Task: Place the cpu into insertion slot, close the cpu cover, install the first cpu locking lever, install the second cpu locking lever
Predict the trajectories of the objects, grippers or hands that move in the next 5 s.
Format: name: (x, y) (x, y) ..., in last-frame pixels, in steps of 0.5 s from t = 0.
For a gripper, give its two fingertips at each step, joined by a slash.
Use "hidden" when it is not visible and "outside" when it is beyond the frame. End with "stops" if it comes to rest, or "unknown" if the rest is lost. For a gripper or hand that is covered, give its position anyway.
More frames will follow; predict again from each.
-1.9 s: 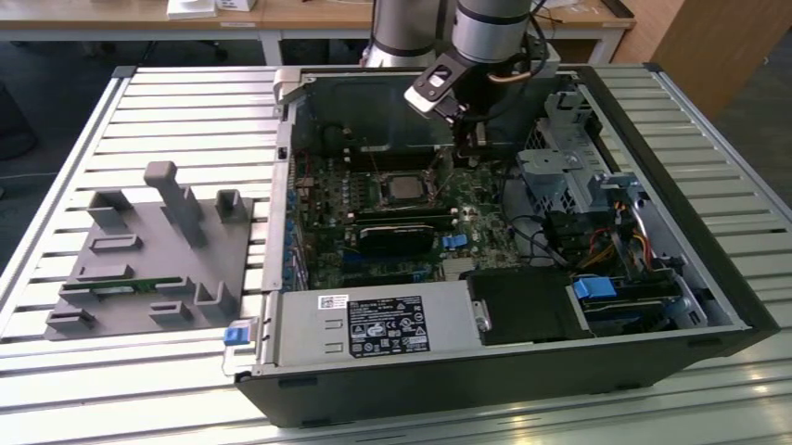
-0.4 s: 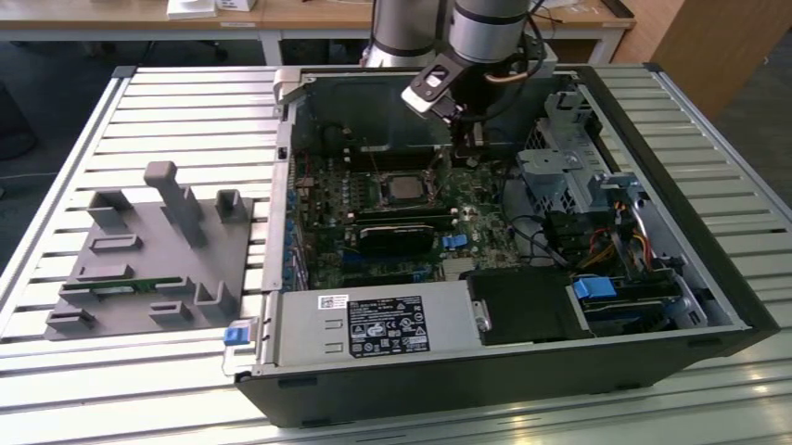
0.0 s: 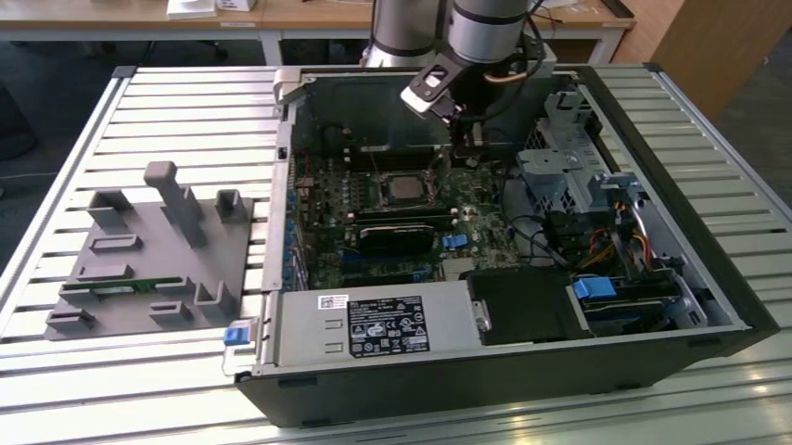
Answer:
gripper: (456, 172)/(455, 171) (454, 172)/(454, 171) (453, 172)/(452, 171) (451, 172)/(451, 171) (450, 172)/(449, 171) (448, 172)/(448, 171) (447, 173)/(447, 172) (445, 173)/(445, 172) stops

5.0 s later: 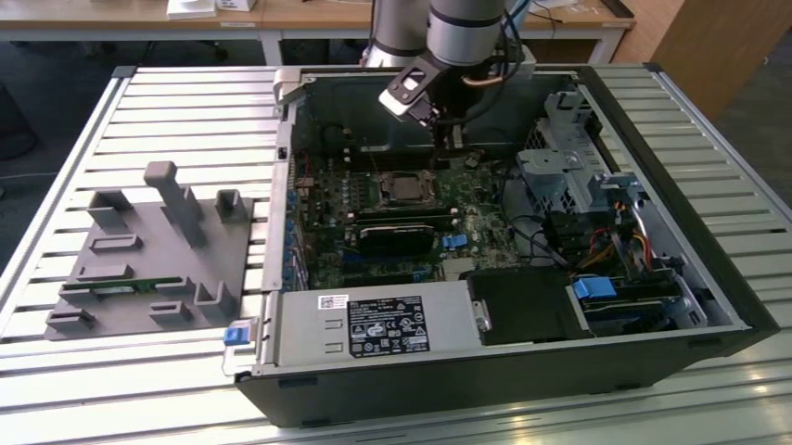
gripper: (439, 174)/(439, 173) (438, 175)/(438, 173) (438, 175)/(438, 174) (438, 175)/(438, 174) (437, 178)/(437, 177) (434, 179)/(434, 177) (433, 179)/(433, 178) (431, 180)/(431, 179) (425, 182)/(424, 181) (417, 184)/(416, 182) (412, 185)/(412, 184)

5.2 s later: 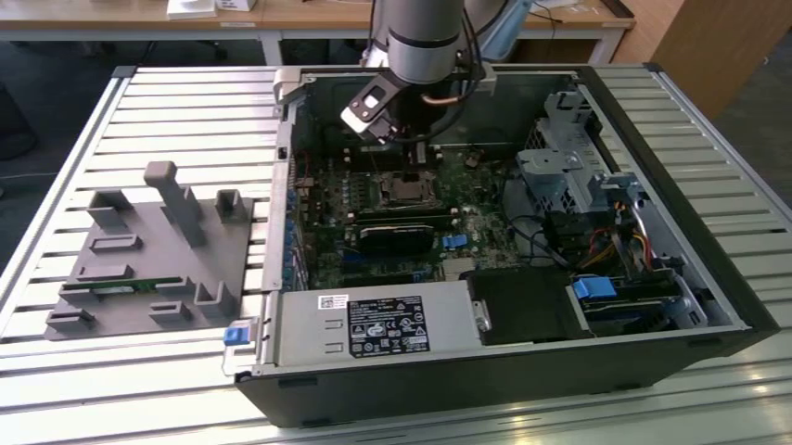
gripper: (410, 186)/(410, 185) (406, 187)/(406, 186) (403, 189)/(403, 188) (401, 190)/(401, 189) stops

